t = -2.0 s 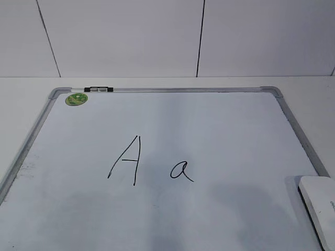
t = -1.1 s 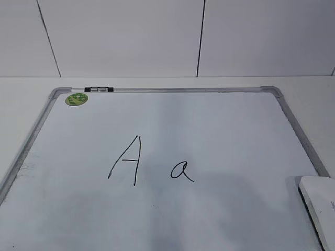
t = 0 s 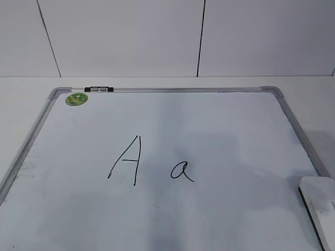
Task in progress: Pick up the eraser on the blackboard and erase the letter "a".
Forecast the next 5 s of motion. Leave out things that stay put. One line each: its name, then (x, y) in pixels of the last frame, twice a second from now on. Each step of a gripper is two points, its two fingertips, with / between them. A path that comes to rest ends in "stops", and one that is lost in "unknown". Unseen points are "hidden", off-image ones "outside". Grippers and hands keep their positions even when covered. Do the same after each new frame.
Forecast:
white board eraser: (329, 215) (329, 215) (329, 215) (329, 215) (329, 215) (329, 215) (329, 215) (329, 215) (329, 215) (328, 208) (325, 196)
robot's right gripper: outside outside (329, 227)/outside (320, 222)/outside (315, 216)/outside (313, 218)/outside (313, 222)/outside (314, 222)/outside (315, 222)/outside (313, 222)/outside (313, 201)/outside

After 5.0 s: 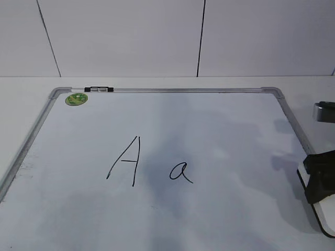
white board eraser: (327, 198) (300, 179) (272, 159) (262, 158) (261, 159) stops
robot's left gripper: outside outside outside outside outside outside outside outside/(8, 128) (6, 161)/(24, 158) (10, 160)/(26, 158) (14, 163)/(26, 161)
robot's right gripper: (312, 202)/outside (287, 156)/(320, 153) (250, 154)/(281, 145) (242, 164)/(271, 152) stops

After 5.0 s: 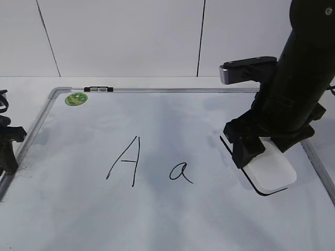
white board eraser: (259, 160) (259, 160) (251, 177) (224, 170) (214, 176) (206, 182) (199, 187) (198, 188) (219, 172) (242, 130) (282, 102)
robot's left gripper: (14, 163)/(25, 161) (20, 162)/(23, 162) (20, 162)/(23, 162) stops
robot's right gripper: (240, 164)/(269, 154) (241, 164)/(270, 153) (235, 183)/(263, 172) (204, 175)/(229, 159) (198, 184)/(222, 168) (194, 187)/(218, 172) (178, 199)/(202, 180) (184, 193)/(208, 174) (210, 175)/(234, 162) (218, 130)/(247, 118) (258, 100)/(294, 92)

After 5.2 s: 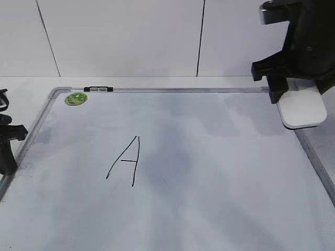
white board eraser: (299, 100) (316, 106) (309, 132) (302, 147) (299, 151) stops
robot's left gripper: (23, 161)/(26, 161) (24, 161)/(26, 161) (24, 161)/(26, 161) (24, 161)/(26, 161) (24, 161)/(26, 160) (24, 161)/(27, 160) (24, 161)/(27, 160) (24, 161)/(27, 160) (21, 154)/(30, 153) (4, 106)/(19, 104) outside
robot's right gripper: (276, 99)/(312, 92) (302, 102)/outside (292, 132)/(325, 130) (284, 150)/(314, 149) (283, 153)/(313, 151) (284, 153)/(313, 151) (284, 154)/(319, 150) (281, 139)/(316, 136) (273, 115)/(308, 114) (275, 93)/(311, 94) (333, 16)/outside

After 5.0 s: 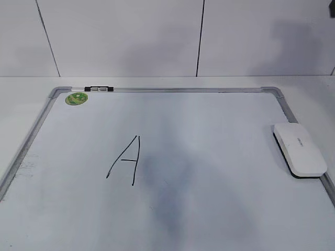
robot's right gripper: (333, 16)/outside outside stops

